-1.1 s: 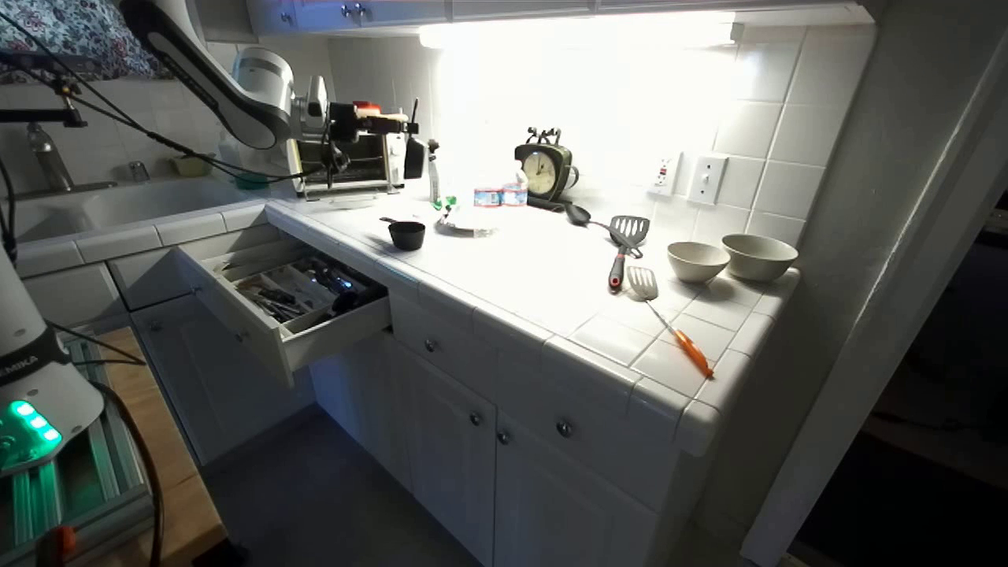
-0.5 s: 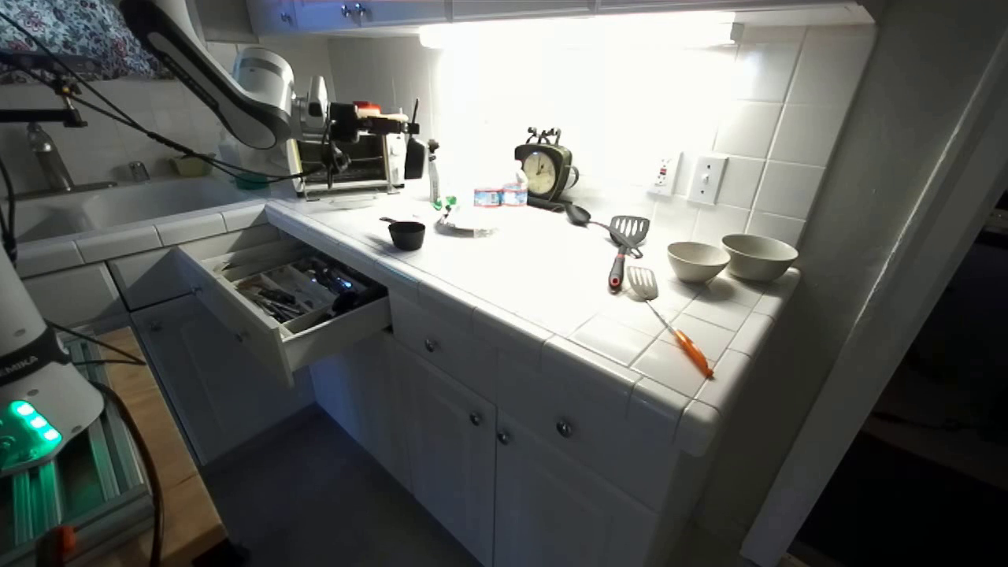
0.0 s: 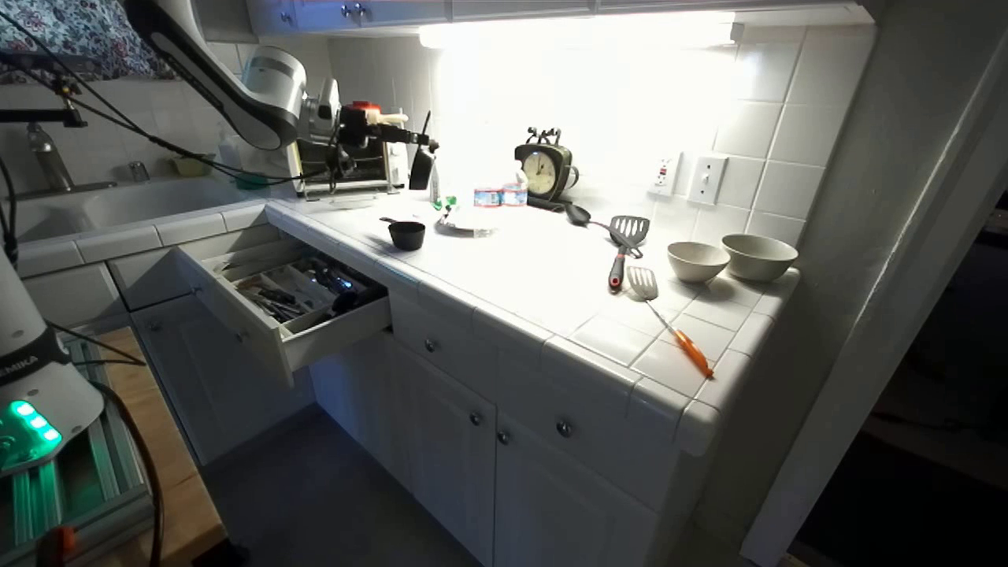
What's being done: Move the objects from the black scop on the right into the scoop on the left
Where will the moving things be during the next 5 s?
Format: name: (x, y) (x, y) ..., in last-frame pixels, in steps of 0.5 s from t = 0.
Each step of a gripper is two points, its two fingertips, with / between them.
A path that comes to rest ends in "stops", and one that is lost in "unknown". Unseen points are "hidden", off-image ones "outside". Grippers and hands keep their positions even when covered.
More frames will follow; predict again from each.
black measuring scoop: (422, 162) (425, 177) (428, 191) (423, 204) (419, 216) (421, 223) (424, 229) (429, 236) (432, 242) (435, 248) (438, 250)
gripper: (427, 139)/(427, 139) (437, 157)/(437, 156) (444, 175)/(444, 175) (443, 194)/(443, 193) (441, 206)/(440, 205) (445, 215)/(444, 213) (446, 225)/(445, 222) (453, 234)/(452, 230) (456, 243)/(456, 239) (458, 249)/(458, 244) (461, 251)/(463, 241)

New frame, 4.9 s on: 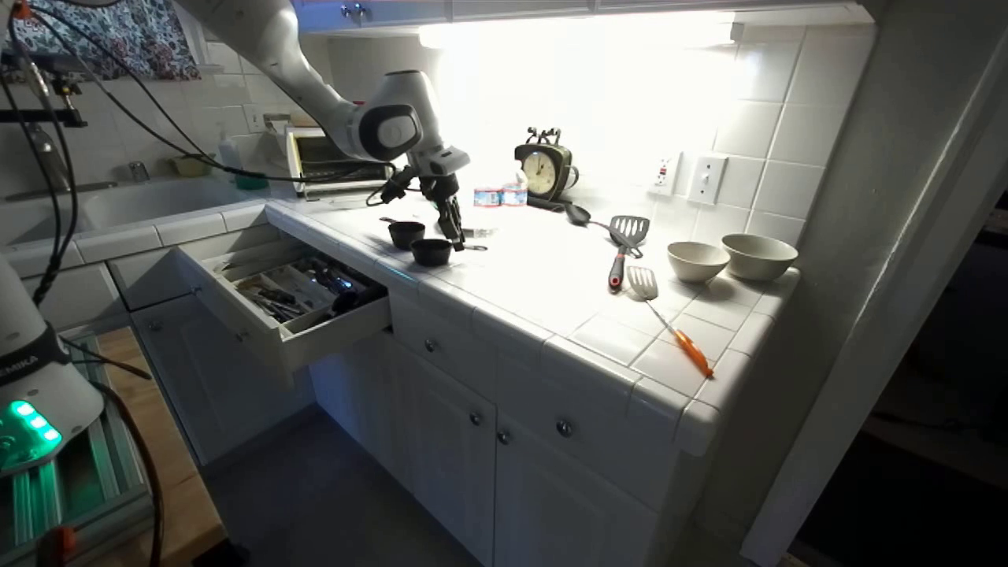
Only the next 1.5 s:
gripper: (460, 250)/(462, 243) (460, 245)/(464, 230) (445, 222)/(447, 209) (437, 197)/(430, 187)

